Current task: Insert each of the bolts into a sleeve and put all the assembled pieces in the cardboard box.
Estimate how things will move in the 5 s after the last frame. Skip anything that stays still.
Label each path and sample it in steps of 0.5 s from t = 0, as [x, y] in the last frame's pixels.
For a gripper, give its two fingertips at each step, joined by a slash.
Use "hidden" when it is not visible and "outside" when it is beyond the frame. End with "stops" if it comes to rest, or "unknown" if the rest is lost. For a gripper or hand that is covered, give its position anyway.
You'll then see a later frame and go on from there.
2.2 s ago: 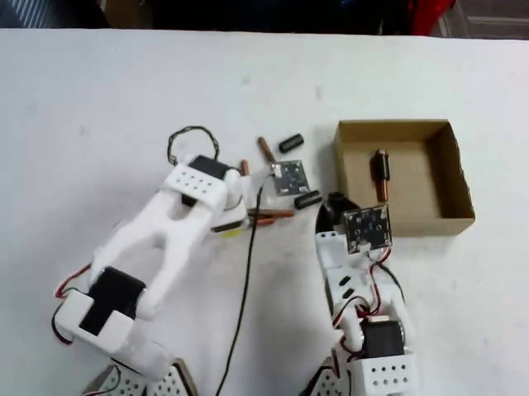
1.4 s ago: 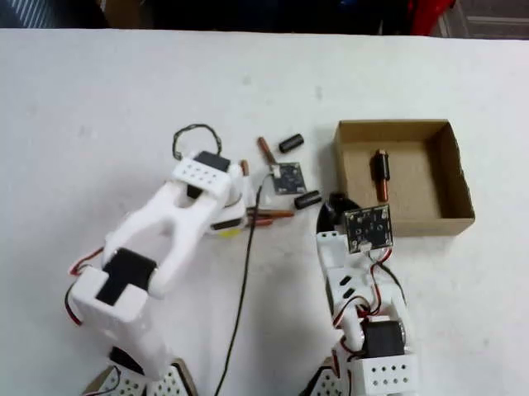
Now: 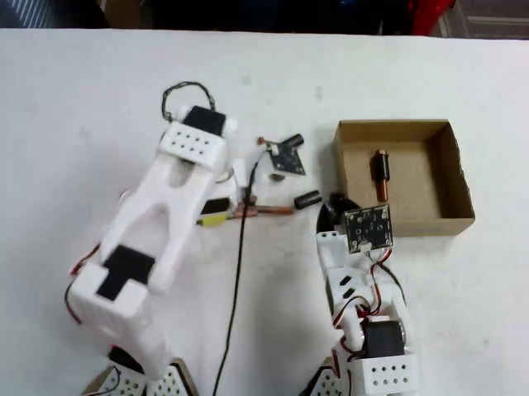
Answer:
rusty bolt: [228, 216] [193, 239] [179, 241] [180, 240] [181, 243] [182, 243] [182, 239] [182, 233] stops
left gripper: [212, 214]/[214, 223] [176, 233]/[177, 243] [163, 234]/[163, 244] [164, 234]/[164, 245] [166, 236]/[166, 248] [166, 236]/[166, 248] [166, 229]/[167, 243] [159, 203]/[164, 215] [159, 186]/[172, 196] [157, 197]/[174, 200] [160, 207]/[177, 210]

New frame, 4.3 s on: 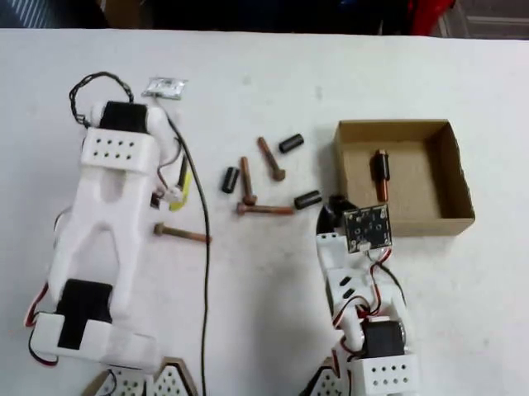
rusty bolt: [182, 233] [182, 233] [182, 233] [182, 233] [182, 233] [182, 233] [182, 233] [182, 233] [179, 234] [177, 237] [164, 245]
left gripper: [157, 190]/[174, 194] [156, 207]/[174, 210] [164, 207]/[183, 210] [163, 225]/[183, 229] [162, 229]/[181, 224] [162, 235]/[178, 223] [162, 236]/[176, 222] [162, 236]/[175, 222] [163, 232]/[172, 223] [164, 230]/[173, 223] [160, 231]/[170, 231]

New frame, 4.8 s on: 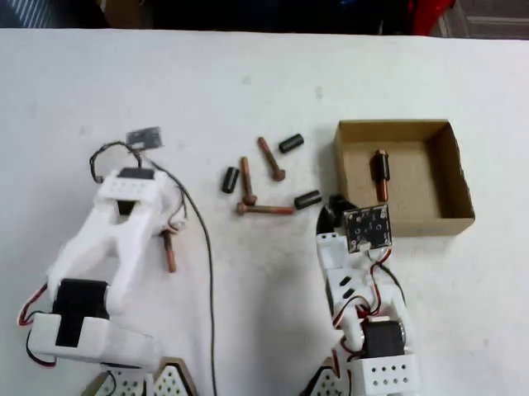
rusty bolt: [168, 243] [160, 247] [161, 246] [160, 234] [164, 207] [179, 163] [190, 165] [202, 166] [211, 171] [216, 177] [216, 180]
black sleeve: [337, 208] [336, 208] [274, 219] [259, 222] [249, 224] [248, 224] [243, 221] [238, 218] stops
left gripper: [161, 230]/[171, 229] [159, 231]/[169, 234] [160, 230]/[170, 233] [158, 219]/[168, 222] [161, 196]/[172, 198] [173, 159]/[186, 162] [183, 160]/[200, 162] [194, 161]/[213, 162] [203, 165]/[224, 165] [207, 170]/[228, 171] [207, 172]/[228, 174]
right gripper: [325, 205]/[344, 200] [323, 205]/[342, 200] [262, 219]/[280, 209] [247, 222]/[264, 210] [237, 224]/[254, 211] [236, 224]/[254, 211] [232, 223]/[250, 208] [227, 222]/[246, 206] stops

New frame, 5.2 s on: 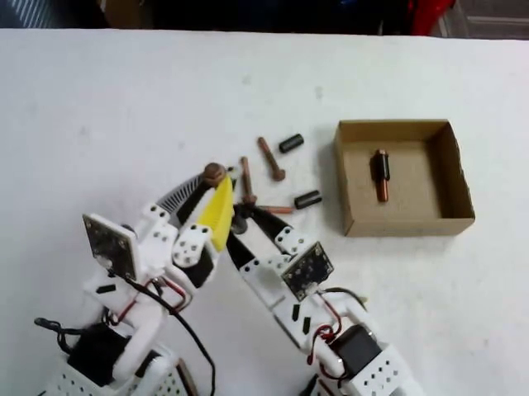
rusty bolt: [217, 181] [226, 186] [229, 202] [231, 210] [233, 215] [234, 224] [236, 226] [236, 229] [250, 225] [267, 223] [308, 216]
black sleeve: [237, 219] [238, 219] [237, 220] [237, 220] [237, 222] [237, 226] [237, 227] [237, 229] [250, 225] [267, 223] [307, 216]
left gripper: [207, 173]/[228, 175] [217, 176]/[237, 179] [219, 190]/[239, 193] [220, 196]/[240, 198] [220, 194]/[243, 200] [210, 184]/[249, 199] [207, 177]/[269, 208] [166, 160]/[193, 164] [131, 186]/[136, 186] [124, 211]/[128, 213] [126, 221]/[131, 222]
right gripper: [226, 224]/[245, 206] [227, 224]/[246, 206] [226, 225]/[245, 208] [226, 225]/[245, 209] [226, 225]/[244, 209] [226, 226]/[244, 210] [226, 226]/[244, 210] [224, 226]/[242, 213] [237, 222]/[255, 210] [254, 217]/[272, 207] [294, 211]/[313, 202]

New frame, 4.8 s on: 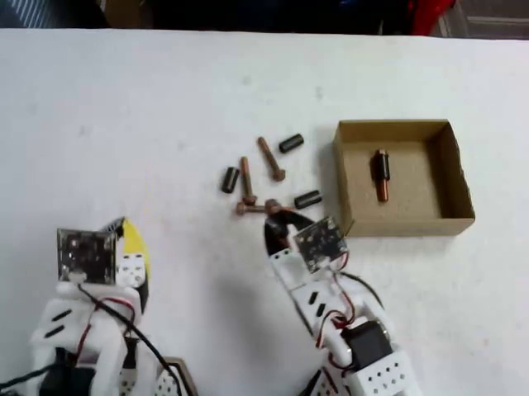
rusty bolt: [279, 226] [350, 202] hidden hidden hidden hidden hidden hidden [430, 169] stops
black sleeve: [279, 225] [350, 201] hidden hidden hidden hidden hidden hidden [431, 161] stops
left gripper: [122, 218]/[126, 219] [131, 226]/[137, 228] [138, 240]/[143, 242] [144, 254]/[150, 256] stops
right gripper: [266, 220]/[284, 210] [336, 196]/[356, 190] [368, 185]/[386, 181] [400, 173]/[416, 172] [419, 164]/[434, 166] [420, 161]/[440, 164] [421, 148]/[443, 151] [389, 140]/[411, 138] [339, 165]/[366, 156] [312, 183]/[339, 169] [296, 196]/[324, 174]

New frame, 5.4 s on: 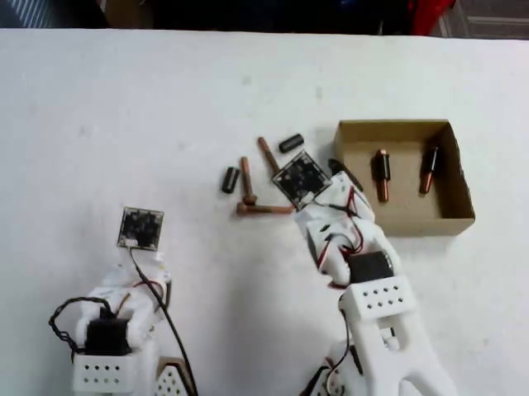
right gripper: [298, 199]/[332, 161] [301, 205]/[326, 170] [306, 212]/[317, 179] [307, 213]/[314, 184] [306, 212]/[316, 186] [305, 212]/[319, 188] [304, 211]/[320, 191] [304, 210]/[317, 192] [301, 210]/[310, 194] [303, 205]/[311, 194] [303, 199]/[313, 187]

